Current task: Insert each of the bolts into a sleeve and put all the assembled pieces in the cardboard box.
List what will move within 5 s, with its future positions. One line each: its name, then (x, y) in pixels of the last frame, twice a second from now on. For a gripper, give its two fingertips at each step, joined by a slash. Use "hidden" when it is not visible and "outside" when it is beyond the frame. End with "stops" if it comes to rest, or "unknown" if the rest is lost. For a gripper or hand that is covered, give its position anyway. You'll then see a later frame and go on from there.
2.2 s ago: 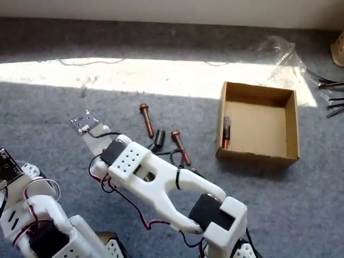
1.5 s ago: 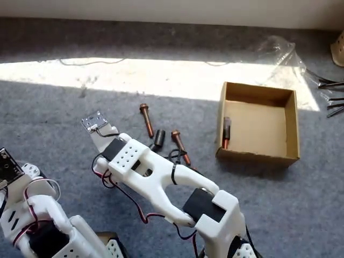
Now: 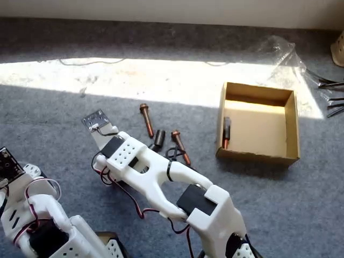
left gripper: (32, 182)/(36, 181) (35, 181)/(39, 179) (38, 179)/(42, 177) (47, 174)/(51, 173) (49, 173)/(53, 172) stops
right gripper: (125, 176)/(132, 169) (138, 157)/(146, 151) (152, 139)/(161, 133) (173, 127)/(183, 122) (199, 132)/(210, 128) (204, 136)/(214, 133) (199, 136)/(209, 132) (196, 134)/(205, 130) (194, 133)/(205, 129) (193, 132)/(205, 127) (192, 131)/(206, 126)

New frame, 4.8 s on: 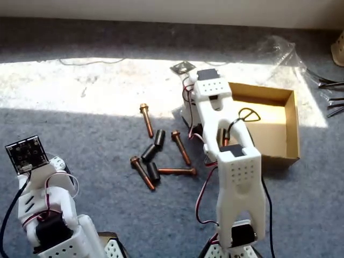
black cylindrical sleeve: (199, 131) (199, 130) (200, 129) (207, 108) hidden (209, 130) (203, 139) (202, 144) (208, 146) stops
left gripper: (50, 173)/(54, 172) (50, 173)/(54, 172) (50, 173)/(54, 172) (55, 171)/(59, 170) (78, 166)/(82, 166) (87, 163)/(91, 163) (105, 147)/(108, 148) (121, 126)/(125, 127) (134, 116)/(140, 116) (141, 115)/(152, 115) (136, 113)/(151, 111)
right gripper: (192, 131)/(206, 126) (193, 130)/(205, 126) (195, 128)/(204, 125) (202, 105)/(212, 102) (212, 110)/(223, 107) (203, 130)/(214, 126) (197, 137)/(209, 135) (196, 142)/(208, 140) (202, 143)/(214, 142) stops

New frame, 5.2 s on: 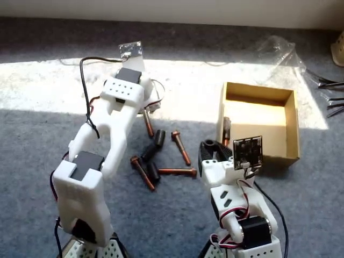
black cylindrical sleeve: (209, 146) (209, 146) (209, 146) (209, 146) (209, 146) (209, 146) (192, 148) (183, 141) (179, 138) (176, 138) (174, 139)
copper-coloured flange bolt: (147, 120) (147, 120) (147, 120) (147, 120) (142, 121) (141, 122) (133, 120) (134, 118) (136, 109) (143, 103) (151, 100)
left gripper: (133, 111)/(148, 109) (132, 112)/(148, 109) (133, 113)/(148, 110) (135, 114)/(149, 111) (137, 114)/(145, 112) (137, 114)/(144, 113) (133, 109)/(140, 110) (134, 106)/(141, 108) (134, 101)/(141, 102) (139, 96)/(147, 98) (146, 94)/(155, 96)
right gripper: (203, 144)/(215, 141) (203, 144)/(215, 141) (203, 144)/(215, 141) (203, 144)/(215, 141) (203, 144)/(215, 141) (203, 144)/(215, 141) (185, 146)/(197, 143) (176, 139)/(188, 135) (172, 136)/(184, 132) (169, 137)/(182, 132) (167, 138)/(180, 132)

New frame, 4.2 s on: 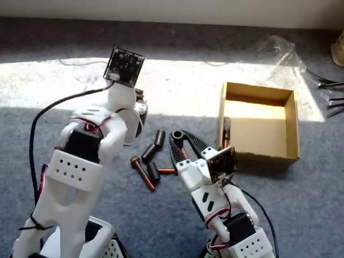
black cylindrical sleeve: (178, 138) (175, 139) (173, 139) (171, 140) (171, 140) (171, 140) (171, 140) hidden hidden (174, 138) (174, 137)
copper-coloured flange bolt: (138, 104) (146, 102) (154, 99) (160, 98) (158, 101) (163, 106) (169, 110) (174, 114) (172, 112) (170, 118) (170, 123)
left gripper: (134, 97)/(142, 99) (142, 95)/(150, 97) (149, 93)/(158, 95) (154, 91)/(163, 94) (150, 93)/(160, 95) (156, 99)/(166, 101) (162, 105)/(172, 108) (169, 110)/(179, 112) (166, 108)/(176, 110) (162, 112)/(173, 115) (163, 116)/(176, 120)
right gripper: (171, 137)/(184, 132) (168, 137)/(181, 132) (166, 138)/(178, 132) (164, 139)/(176, 132) (163, 139)/(176, 132) (164, 139)/(176, 132) (164, 139)/(176, 132) (164, 139)/(176, 132) (164, 139)/(176, 132) (167, 137)/(179, 130) (169, 135)/(181, 129)

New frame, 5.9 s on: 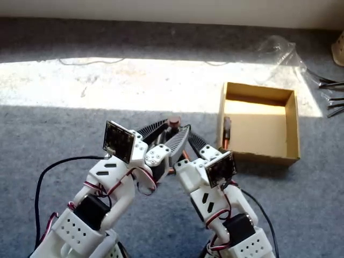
black cylindrical sleeve: (175, 135) (176, 136) (184, 134) (210, 137) (224, 141) (241, 130) hidden (242, 127) (238, 124) (235, 123) (235, 123)
copper-coloured flange bolt: (174, 129) (175, 134) (184, 134) (210, 137) (224, 141) (241, 131) hidden (242, 132) (239, 129) (236, 129) (235, 129)
left gripper: (168, 120)/(189, 126) (169, 119)/(192, 131) (147, 101)/(160, 105) (111, 101)/(114, 102) (75, 102)/(78, 102) (62, 110)/(66, 111) (62, 116)/(65, 117) (63, 118)/(66, 119) stops
right gripper: (170, 133)/(183, 127) (171, 133)/(183, 127) (177, 130)/(191, 125) (203, 132)/(217, 129) (216, 137)/(231, 135) (234, 125)/(248, 125) (240, 123)/(251, 123) (237, 125)/(247, 125) (234, 123)/(245, 123) (232, 121)/(247, 121) (230, 111)/(245, 111)

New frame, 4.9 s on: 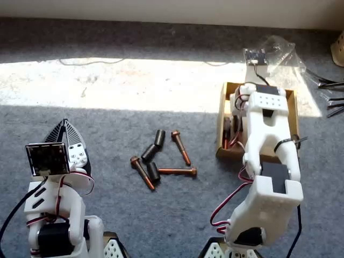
left gripper: (64, 119)/(67, 119) (64, 119)/(67, 119) (64, 119)/(67, 119) (65, 119)/(68, 120) (65, 120)/(68, 120) (65, 120)/(68, 120) (65, 120)/(68, 120) (60, 120)/(64, 121) (57, 121)/(60, 121) stops
right gripper: (232, 114)/(247, 114) (224, 98)/(238, 96) (201, 103)/(215, 99) (179, 116)/(191, 110) (166, 130)/(177, 122) (165, 152)/(176, 144) (164, 169)/(175, 160) (159, 172)/(170, 163) (154, 173)/(165, 163) (150, 174)/(162, 165) (149, 175)/(162, 166)

